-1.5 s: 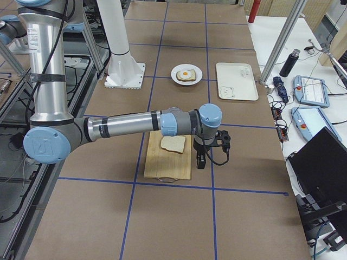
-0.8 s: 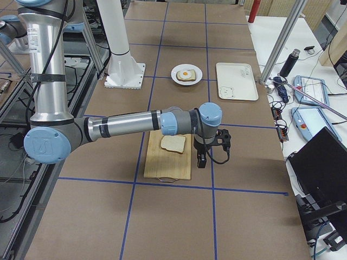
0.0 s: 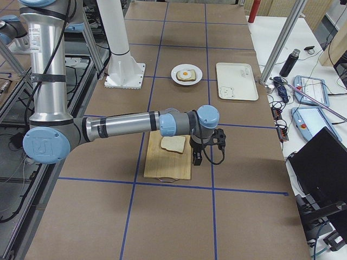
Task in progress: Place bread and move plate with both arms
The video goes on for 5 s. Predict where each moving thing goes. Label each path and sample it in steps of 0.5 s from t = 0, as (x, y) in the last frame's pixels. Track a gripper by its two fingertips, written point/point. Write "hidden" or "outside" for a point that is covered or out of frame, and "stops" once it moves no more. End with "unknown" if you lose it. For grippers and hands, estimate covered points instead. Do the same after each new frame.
robot's right gripper: (194, 146)/(195, 163) (185, 148)/(186, 165) (180, 145)/(179, 160) (178, 146)/(178, 161) (177, 147)/(177, 161) (176, 146)/(177, 159) (176, 147)/(176, 158) (176, 151)/(176, 153) (178, 147)/(178, 148) (181, 139)/(181, 140) (195, 116)/(195, 117)

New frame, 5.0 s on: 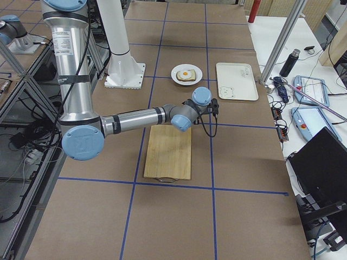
robot's left gripper: outside/(192, 3) outside/(192, 3) outside/(192, 3) outside/(191, 3) outside/(192, 3) outside/(192, 3) outside/(192, 3) outside/(192, 3) outside/(192, 3) (196, 8)/(196, 10) (195, 29)/(197, 30)
robot's right gripper: (194, 117)/(194, 117) (200, 87)/(200, 87) (195, 71)/(195, 72) (191, 68)/(191, 69) (189, 70)/(189, 70) (189, 71)/(189, 71) (189, 72)/(189, 72) (190, 73)/(190, 74) (191, 70)/(190, 79) (201, 80)/(198, 92) (207, 102)/(205, 116)

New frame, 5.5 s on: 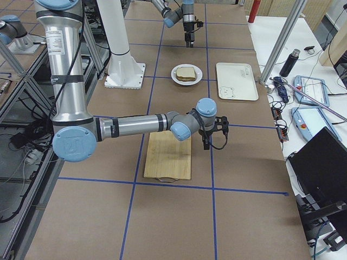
plain bread slice: (185, 73) (185, 73) (185, 73) (185, 73) (185, 73) (185, 73) (188, 73) (191, 73) (201, 72) (216, 71) (227, 72)
round white plate: (187, 75) (187, 75) (187, 75) (187, 75) (187, 75) (187, 75) (189, 75) (192, 74) (201, 74) (216, 73) (226, 74)
bread slice with fried egg: (186, 75) (186, 75) (186, 75) (186, 75) (186, 75) (186, 75) (188, 75) (192, 75) (201, 74) (216, 73) (227, 74)
robot's left gripper: (188, 49)/(192, 49) (184, 62)/(187, 60) (182, 66)/(184, 65) (182, 67)/(183, 66) (180, 70)/(181, 69) (180, 71)/(181, 71) (180, 71)/(180, 71) (183, 70)/(183, 69) (192, 68)/(192, 68) (204, 70)/(205, 70) (218, 72)/(218, 72)
robot's right gripper: (205, 133)/(206, 147) (204, 144)/(207, 160) (202, 144)/(206, 160) (202, 144)/(206, 160) (202, 144)/(206, 160) (202, 144)/(206, 160) (202, 143)/(206, 159) (203, 143)/(207, 159) (202, 141)/(207, 157) (202, 139)/(207, 155) (202, 138)/(207, 154)

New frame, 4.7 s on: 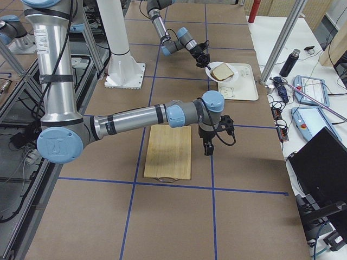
plain bread slice: (222, 71) (230, 73) (236, 74) stops
round white plate: (222, 73) (230, 75) (235, 76) stops
bread slice with fried egg: (222, 73) (230, 75) (235, 77) stops
robot's left gripper: (210, 71)/(210, 71) (221, 73)/(222, 73) (222, 76)/(223, 76) (222, 77)/(222, 77) (220, 78)/(223, 77) (216, 74)/(221, 70) (208, 65)/(213, 61) (204, 56)/(208, 52) (214, 33)/(215, 34) (217, 14)/(215, 20) (210, 8)/(209, 13)
robot's right gripper: (202, 138)/(207, 154) (203, 137)/(207, 153) (203, 137)/(208, 153) (204, 137)/(208, 153) (204, 137)/(208, 152) (206, 134)/(210, 149) (207, 132)/(212, 148) (209, 129)/(214, 145) (209, 129)/(214, 144) (210, 130)/(215, 145) (209, 135)/(215, 150)

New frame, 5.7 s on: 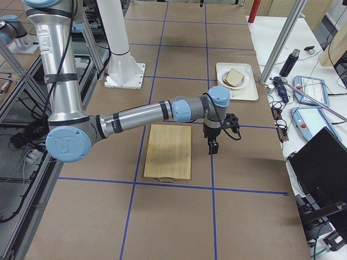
robot's left gripper: (202, 5)/(201, 10) (198, 6)/(197, 10) (196, 6)/(194, 10) stops
robot's right gripper: (207, 139)/(211, 154) (202, 141)/(206, 157) (201, 146)/(204, 162) (199, 149)/(202, 165) (200, 147)/(202, 163) (199, 145)/(202, 162) (199, 143)/(202, 159) stops

